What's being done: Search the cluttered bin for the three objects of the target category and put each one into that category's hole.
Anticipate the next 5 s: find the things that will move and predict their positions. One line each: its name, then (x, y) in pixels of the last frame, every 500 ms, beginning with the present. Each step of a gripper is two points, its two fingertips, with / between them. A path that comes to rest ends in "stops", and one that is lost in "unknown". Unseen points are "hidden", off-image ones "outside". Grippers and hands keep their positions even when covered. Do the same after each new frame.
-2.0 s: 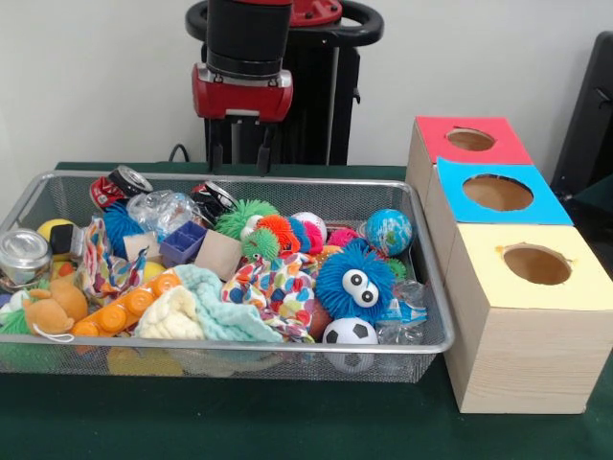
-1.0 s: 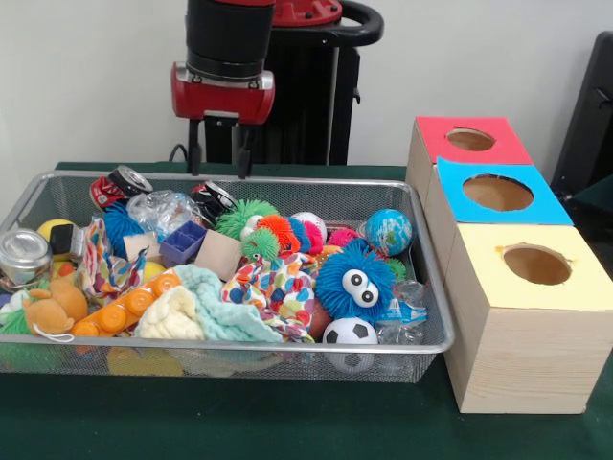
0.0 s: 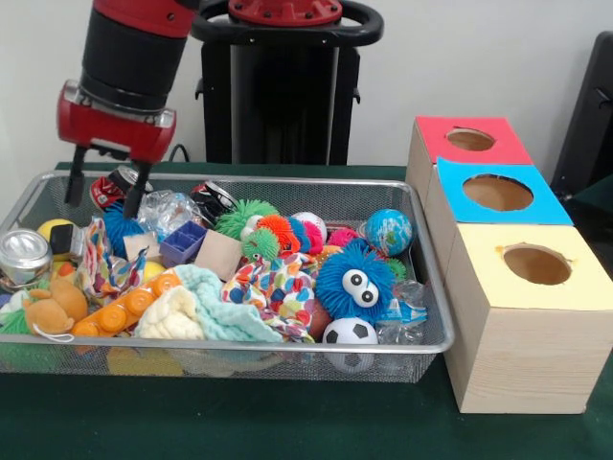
gripper: (120, 212)/(78, 204) (87, 232)/(44, 223) (60, 243)/(17, 234) (62, 265)/(20, 256) (66, 290)/(23, 283) (81, 300)/(39, 294) (93, 304)/(51, 299) (102, 308)/(60, 303) (86, 300)/(43, 294) (75, 298)/(33, 291) (56, 303)/(15, 297)

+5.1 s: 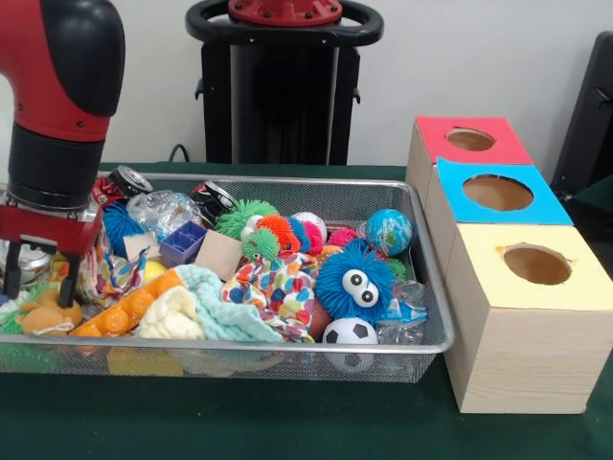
orange plush animal: (51, 312) (53, 314) (54, 314) (55, 313) (55, 313) (55, 313) (54, 317) (54, 319) (55, 319) (55, 296) (57, 252)
green spiky rubber ball: (28, 335) (28, 336) (29, 336) (30, 336) (30, 336) (30, 336) (31, 337) (32, 337) (32, 337) (37, 323) (47, 283)
gripper: (54, 304)/(12, 297) (60, 312)/(19, 306) (64, 316)/(23, 312) (68, 318)/(27, 313) (68, 318)/(27, 313) (68, 318)/(27, 313) (65, 317)/(31, 313) (49, 315)/(49, 315) (51, 315)/(51, 315) (52, 283)/(52, 283) (50, 232)/(50, 232)

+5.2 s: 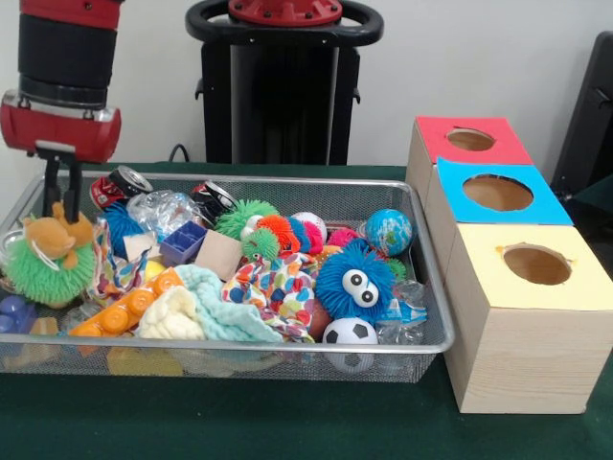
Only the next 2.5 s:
orange plush animal: (58, 234) (79, 210) (91, 191) (123, 191) (165, 200) (202, 213)
green spiky rubber ball: (51, 267) (77, 246) (83, 230) (121, 233) (164, 240) (199, 253)
gripper: (53, 222)/(53, 222) (75, 198)/(75, 198) (85, 178)/(85, 178) (116, 177)/(116, 177) (155, 184)/(155, 184) (201, 201)/(201, 201)

